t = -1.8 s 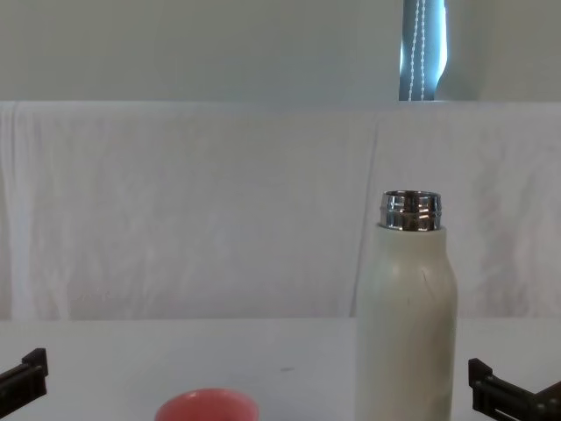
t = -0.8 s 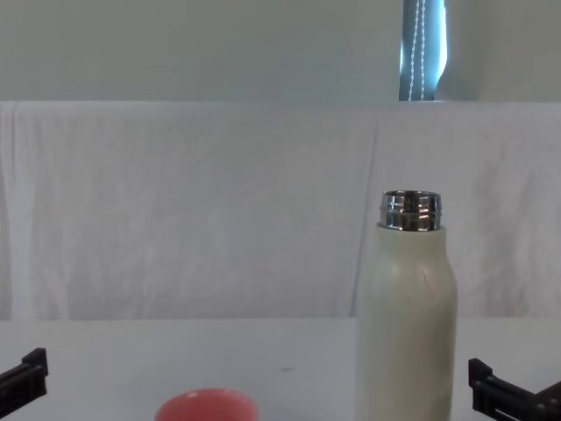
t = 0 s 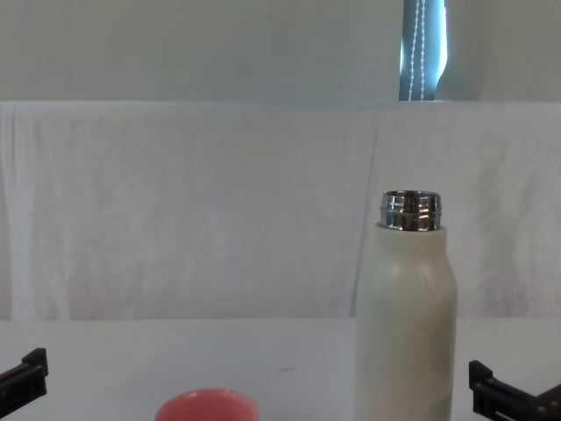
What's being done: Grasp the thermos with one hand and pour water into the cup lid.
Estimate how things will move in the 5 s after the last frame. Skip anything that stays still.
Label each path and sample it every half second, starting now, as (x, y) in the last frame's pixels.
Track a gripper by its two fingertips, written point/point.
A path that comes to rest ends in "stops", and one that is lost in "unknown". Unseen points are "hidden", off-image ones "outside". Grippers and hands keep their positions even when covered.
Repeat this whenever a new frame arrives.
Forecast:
white thermos with steel neck: (407, 319) (407, 319) (407, 319) (407, 319) (406, 319) (404, 319) (402, 318) (401, 318) (400, 318) (400, 318) (396, 305)
robot's right gripper: (473, 355)/outside (455, 362)/(547, 348) (413, 372)/(505, 356) (381, 373)/(470, 353) (370, 363)/(456, 344) (365, 353)/(448, 338) (358, 352)/(441, 337) (351, 350)/(432, 335) (349, 349)/(428, 335) (351, 349)/(427, 335) (348, 337)/(424, 320)

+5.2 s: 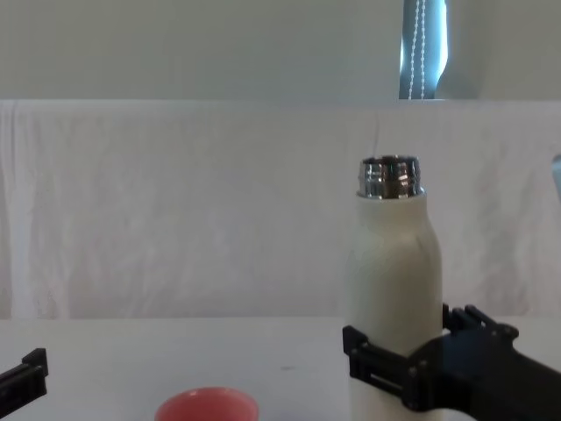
white thermos with steel neck: (394, 296) (391, 293) (389, 289) (387, 286) (357, 306) (352, 324) (351, 335) (352, 341) (353, 339) (354, 337) (356, 334)
robot's right gripper: (348, 321)/(423, 299) (356, 311)/(430, 280) (363, 316)/(429, 261) (353, 321)/(409, 250) (335, 351)/(376, 266) (336, 370)/(369, 281) (337, 387)/(364, 294) (340, 397)/(361, 303) (344, 391)/(358, 297) (346, 388)/(355, 293) (350, 387)/(356, 292)

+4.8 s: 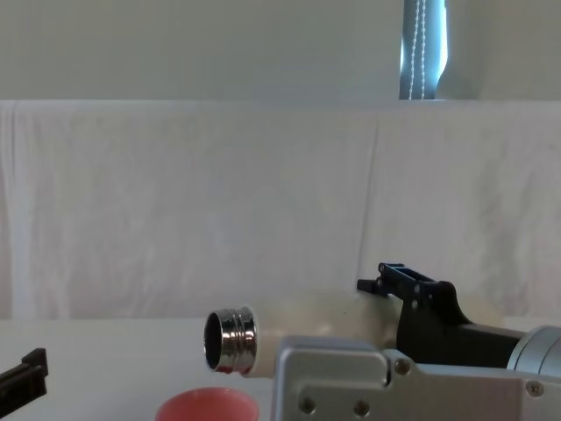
white thermos with steel neck: (355, 336) (358, 331) (361, 322) (364, 319) (367, 316) (369, 313) (369, 312) (369, 316) (353, 313) (347, 290) (359, 267)
robot's right gripper: (348, 388)/(355, 293) (352, 382)/(356, 288) (356, 373)/(357, 280) (358, 370)/(359, 277) (361, 367)/(362, 274) (363, 364)/(364, 271) (364, 364)/(364, 272) (366, 365)/(365, 273) (344, 366)/(354, 271) (333, 337)/(360, 245) (338, 310)/(380, 226)

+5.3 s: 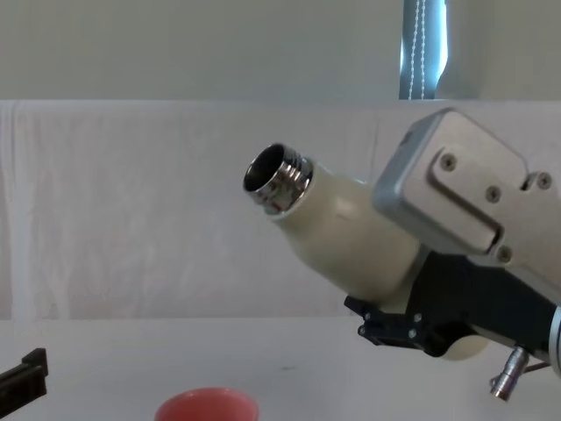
white thermos with steel neck: (367, 253) (372, 247) (380, 239) (393, 222) (405, 224) (413, 235) (423, 254) (432, 279) (439, 289) (437, 300) (431, 305)
robot's right gripper: (342, 296)/(391, 216) (346, 288)/(399, 211) (346, 279)/(404, 207) (352, 254)/(419, 194) (361, 252)/(431, 203) (367, 260)/(439, 217) (375, 271)/(447, 235) (390, 300)/(462, 269) (397, 306)/(469, 283) (396, 321)/(467, 303) (382, 330)/(452, 313)

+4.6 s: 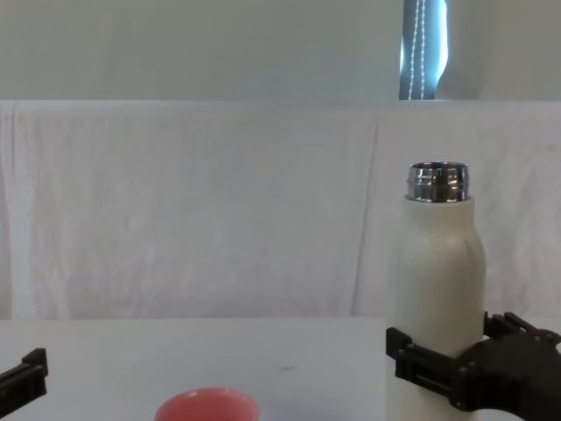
white thermos with steel neck: (437, 302) (430, 306) (424, 311) (421, 313) (423, 314) (425, 315) (429, 316) (432, 316) stops
robot's right gripper: (392, 323)/(463, 306) (380, 330)/(450, 313) (377, 335)/(446, 318) (379, 340)/(447, 322) (379, 339)/(449, 321) (379, 339)/(450, 321) (385, 341)/(457, 324) (392, 348)/(465, 330) (401, 357)/(475, 338) (416, 358)/(491, 339) (434, 357)/(511, 336)

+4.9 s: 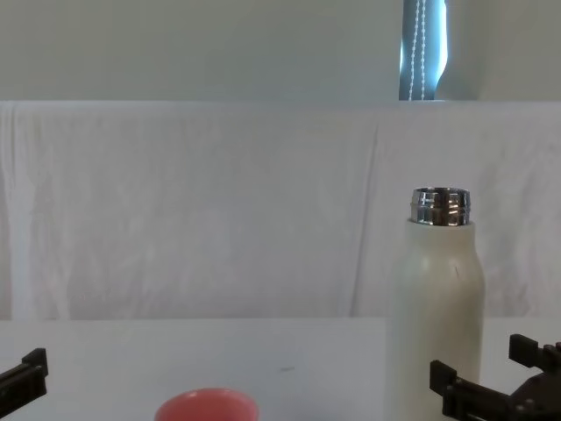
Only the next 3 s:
robot's right gripper: (433, 356)/(509, 336) (432, 358)/(510, 336) (414, 366)/(496, 343) (410, 376)/(494, 352) (407, 383)/(492, 358) stops

